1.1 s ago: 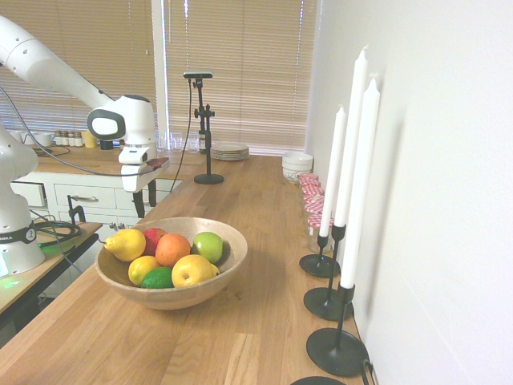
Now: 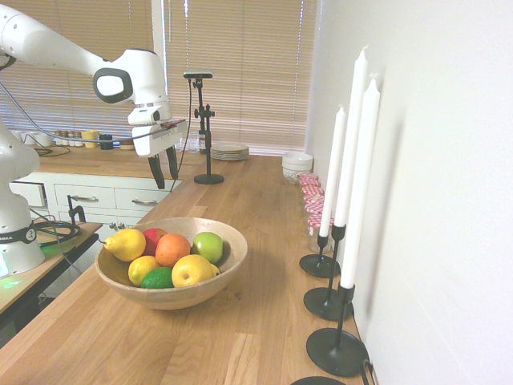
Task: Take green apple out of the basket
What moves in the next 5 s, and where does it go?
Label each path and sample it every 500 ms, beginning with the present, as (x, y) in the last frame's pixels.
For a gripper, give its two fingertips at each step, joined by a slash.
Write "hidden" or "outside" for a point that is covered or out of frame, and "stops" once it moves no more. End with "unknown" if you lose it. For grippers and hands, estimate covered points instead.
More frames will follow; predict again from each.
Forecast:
green apple: (207, 248) (207, 248) (207, 248) (207, 248) (207, 248) (207, 249) (207, 250) (206, 244) (214, 201) (227, 155) (216, 157)
robot gripper: (162, 188)/(175, 179) (175, 195)/(190, 184) (197, 208)/(212, 196) (199, 228)/(214, 213) (201, 249)/(217, 231) (199, 255)/(216, 237) (197, 261)/(214, 244) (198, 257)/(212, 240) (209, 215)/(220, 198) (225, 165)/(230, 152) (214, 166)/(219, 154)

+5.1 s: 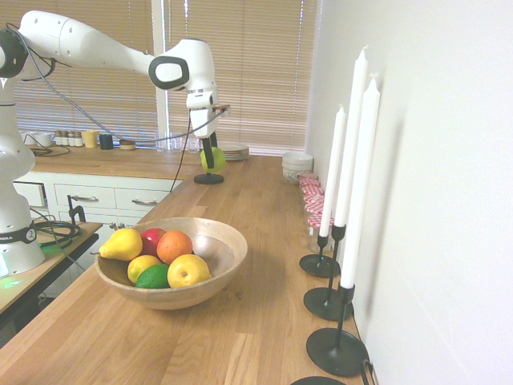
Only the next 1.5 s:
green apple: (212, 160) (209, 203) (210, 213) (209, 218)
robot gripper: (211, 168)/(216, 157) (206, 213)/(213, 200) (206, 224)/(214, 210) (205, 230)/(213, 215)

